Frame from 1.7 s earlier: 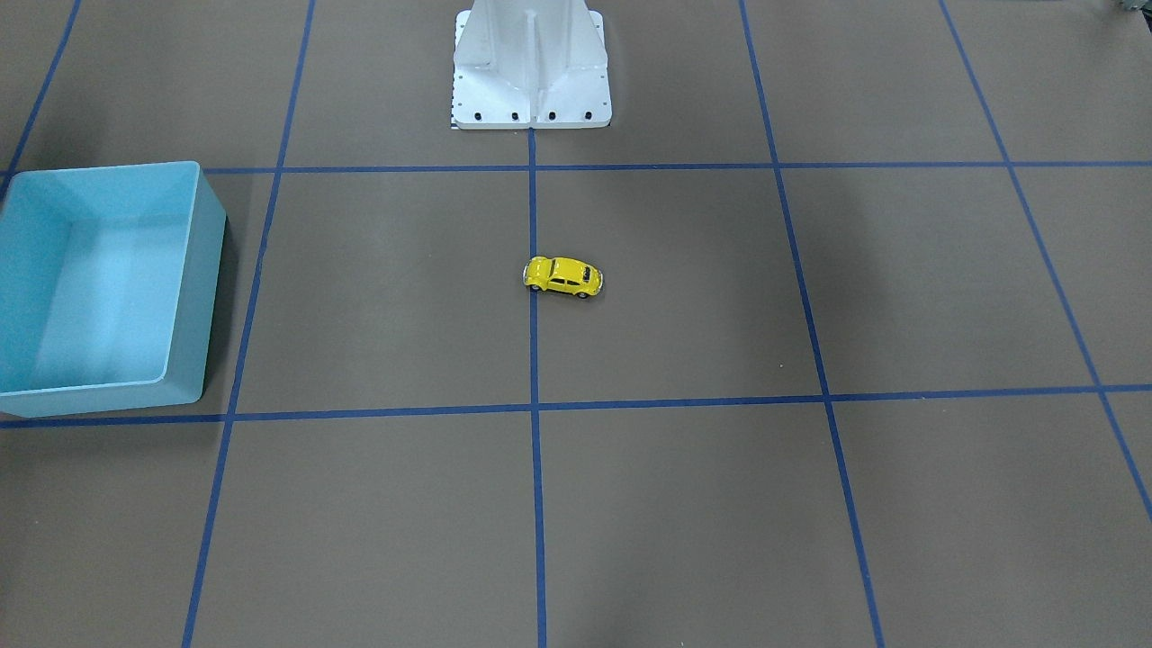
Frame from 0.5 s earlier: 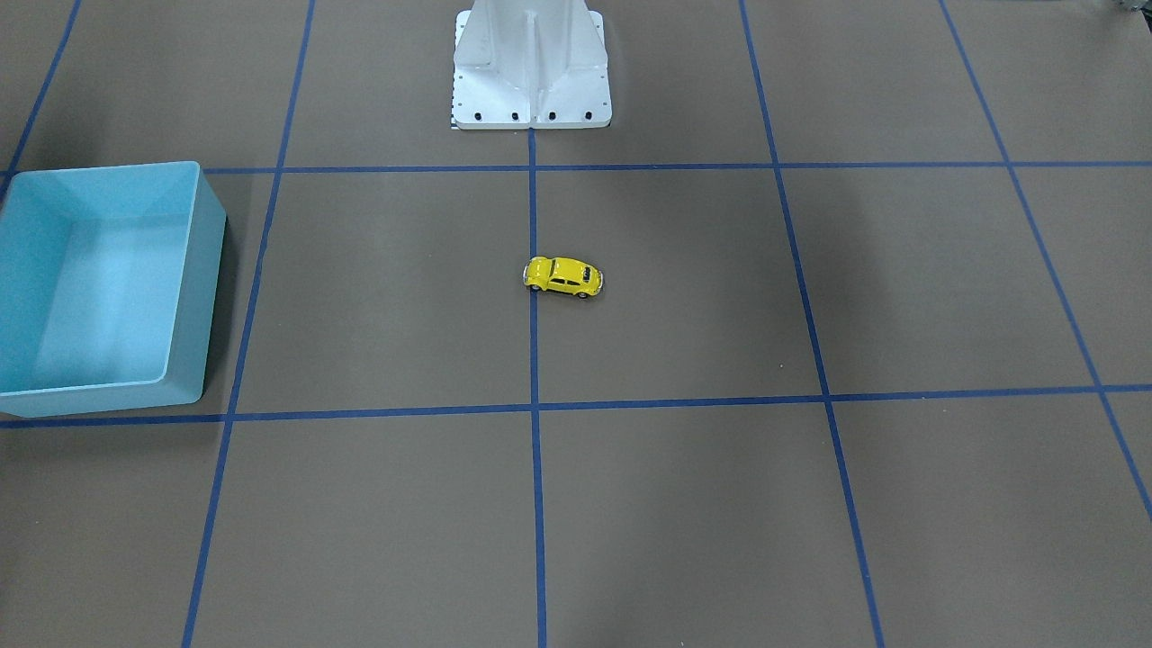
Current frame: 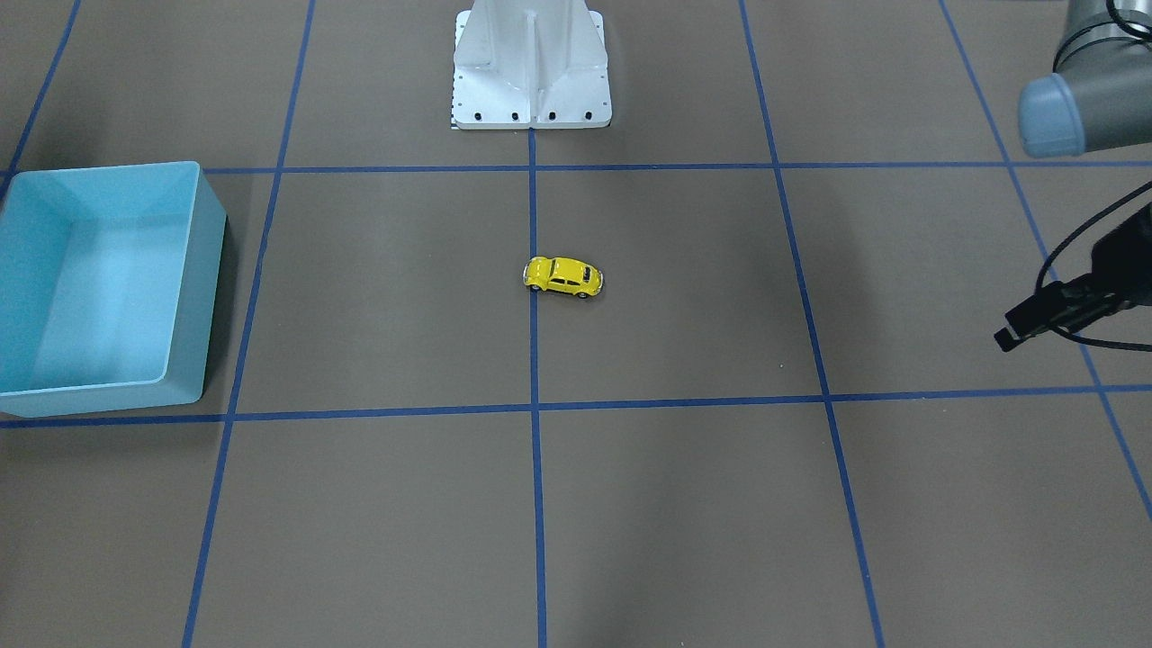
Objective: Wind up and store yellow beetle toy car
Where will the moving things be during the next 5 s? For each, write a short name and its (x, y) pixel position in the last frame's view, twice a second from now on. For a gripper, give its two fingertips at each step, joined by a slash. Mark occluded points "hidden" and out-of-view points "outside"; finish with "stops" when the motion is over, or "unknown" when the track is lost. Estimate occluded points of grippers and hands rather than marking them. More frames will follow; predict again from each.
robot's left gripper: (1064, 329)/(1001, 345) (905, 289)/(855, 318) (794, 248)/(752, 288) (763, 242)/(723, 279) (756, 255)/(721, 292) (720, 244)/(695, 287) (684, 223)/(661, 268) (641, 209)/(624, 259) (609, 225)/(594, 276) (594, 239)/(579, 289) (586, 245)/(570, 295)

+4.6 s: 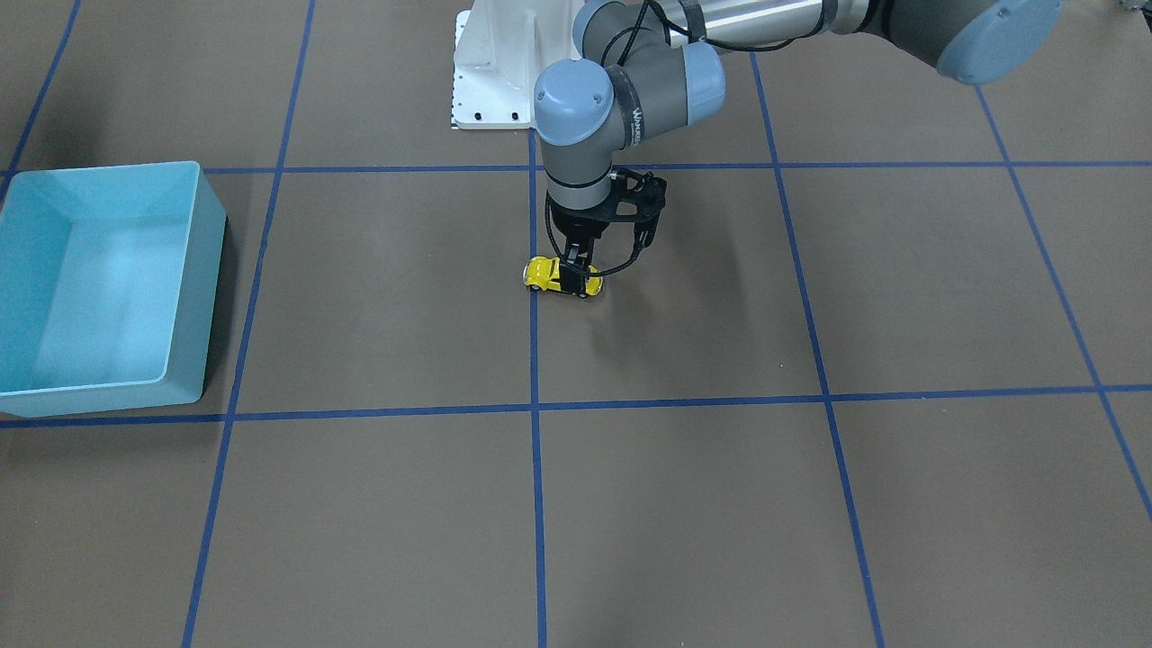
robot's left gripper: (593, 240)/(578, 290) (585, 246)/(569, 296) (580, 245)/(564, 293) (578, 249)/(564, 290) (577, 255)/(567, 289) (577, 260)/(569, 286) (577, 262)/(570, 285) (580, 262)/(573, 285) stops

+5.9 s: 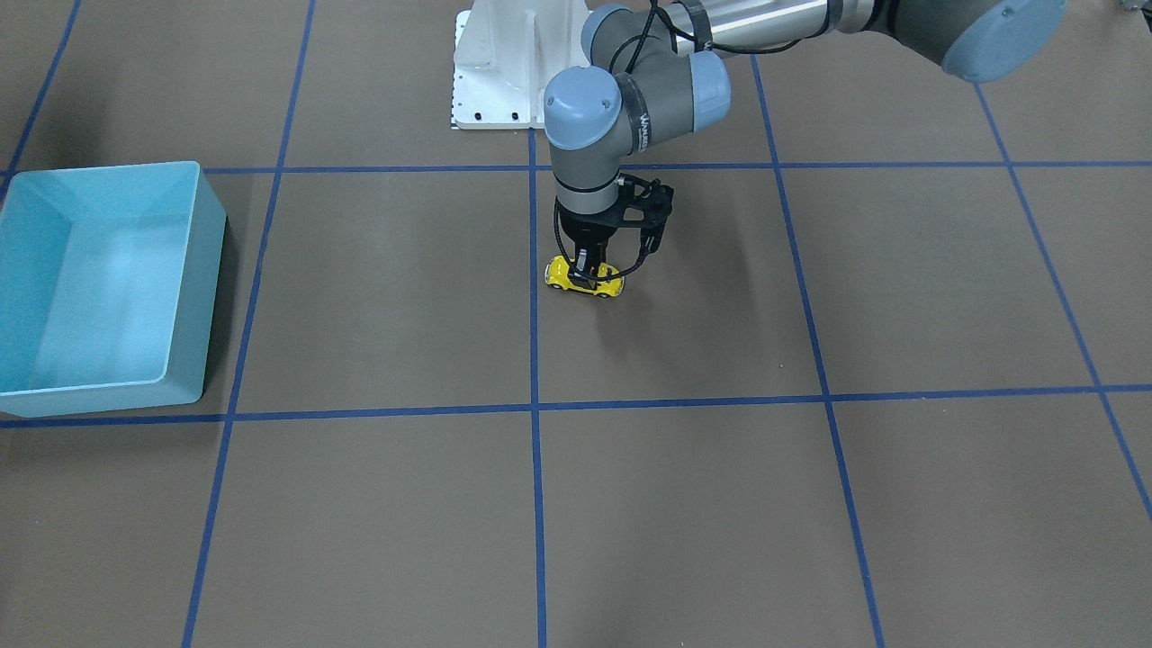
yellow beetle toy car: (583, 277) (588, 280) (593, 283) (598, 285) (603, 287) (610, 290) (618, 293) (624, 294) (629, 296) (635, 297) (641, 298)
robot's left gripper: (598, 265)/(590, 287) (602, 268)/(594, 291) (606, 271)/(598, 293) (612, 273)/(605, 295) (616, 276)/(608, 298) (622, 278)/(615, 300) (631, 281)/(624, 304) (637, 282)/(630, 305) (645, 284)/(638, 306) stops

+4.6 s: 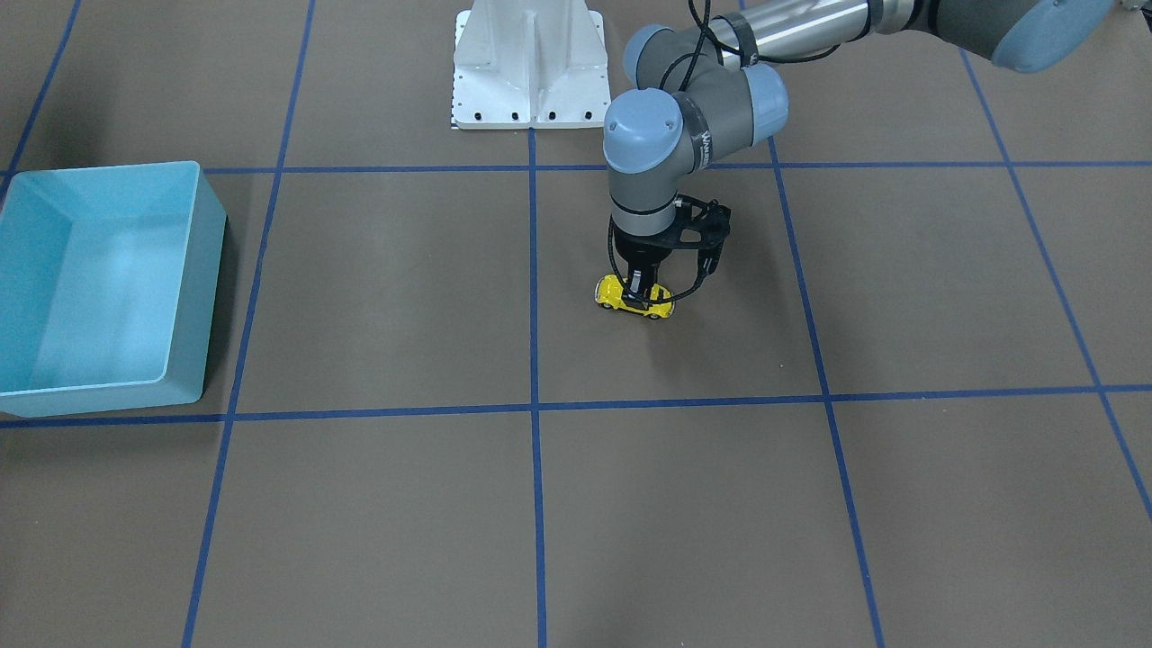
yellow beetle toy car: (635, 297) (641, 298) (647, 299) (652, 299) (657, 299) (598, 284) (512, 263) (415, 239) (315, 213) (300, 210) (285, 206)
robot's left gripper: (649, 285)/(642, 308) (654, 287)/(647, 309) (662, 288)/(654, 311) (671, 287)/(664, 309) (674, 288)/(666, 310) (675, 288)/(668, 312) (681, 274)/(665, 321) (688, 268)/(667, 317) (695, 267)/(671, 313) stops

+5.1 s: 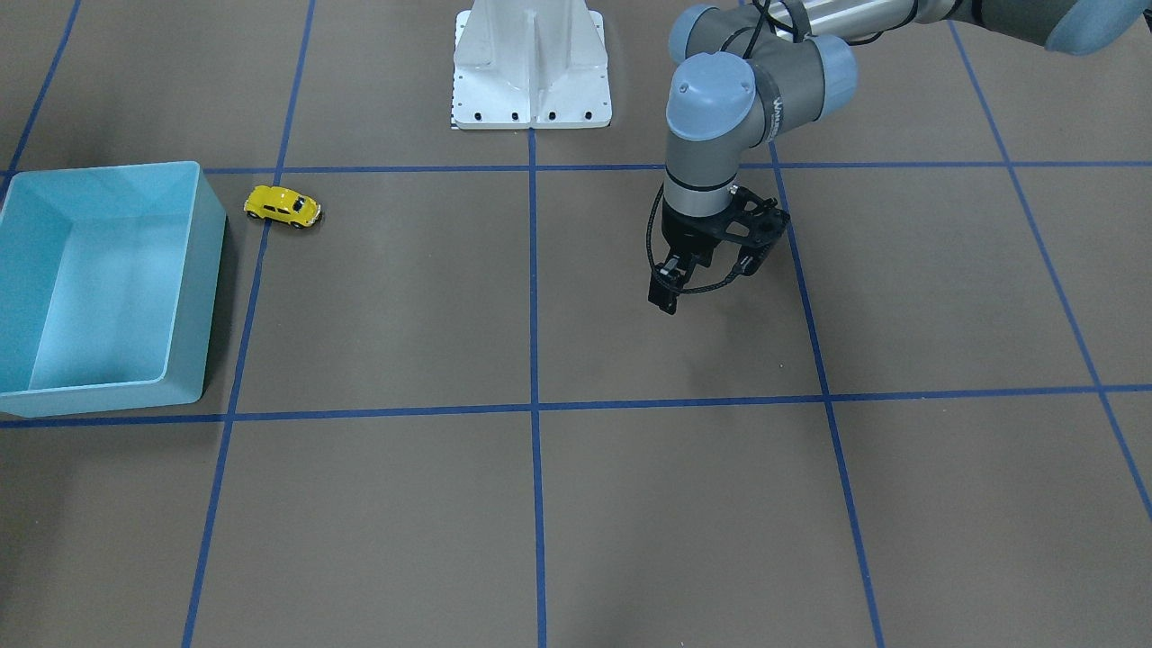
robot's left gripper: (701, 267)/(668, 310) (704, 273)/(665, 312) (707, 280)/(661, 314) (694, 281)/(643, 308) (678, 273)/(625, 295) (670, 265)/(617, 285) (669, 259)/(615, 278) (668, 256)/(613, 273) (689, 252)/(632, 266) (709, 247)/(651, 257) (712, 244)/(653, 254)
robot's right gripper: outside (65, 210)/outside (71, 209)/(12, 184) (56, 201)/(22, 153) (85, 184)/(73, 127) (159, 187)/(146, 130) (205, 203)/(196, 147) (247, 207)/(245, 153) (266, 210)/(269, 158) (273, 230)/(277, 181) (283, 227)/(288, 180)

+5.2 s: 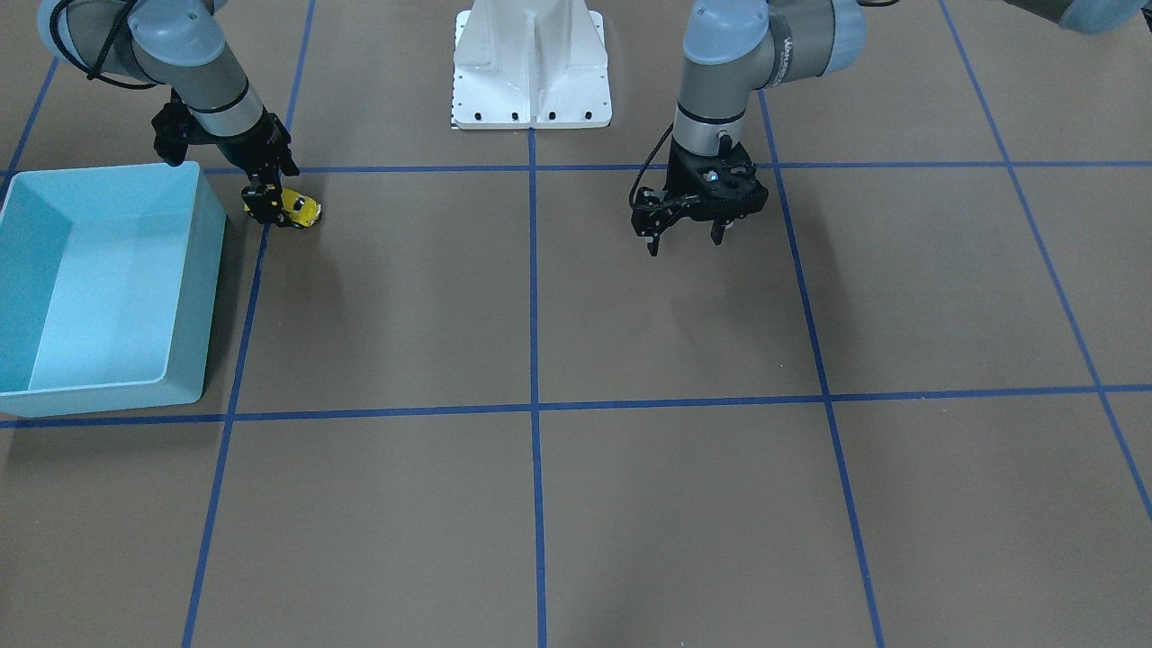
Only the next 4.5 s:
yellow beetle toy car: (283, 205) (283, 203) (284, 201) (282, 193) (278, 182) (274, 170) (214, 197) (148, 227) (82, 258) (70, 280)
robot's left gripper: (713, 243)/(654, 253) (714, 243)/(655, 253) (715, 244)/(656, 253) (718, 241)/(659, 251) (718, 233)/(659, 242) (722, 218)/(661, 226) stops
robot's right gripper: (288, 225)/(292, 178) (285, 223)/(290, 178) (284, 221)/(287, 188) (289, 212)/(292, 189) (287, 197)/(290, 171) (280, 187)/(285, 160) (211, 204)/(214, 175) (135, 235)/(132, 206) (90, 270)/(85, 244) (74, 301)/(70, 277)

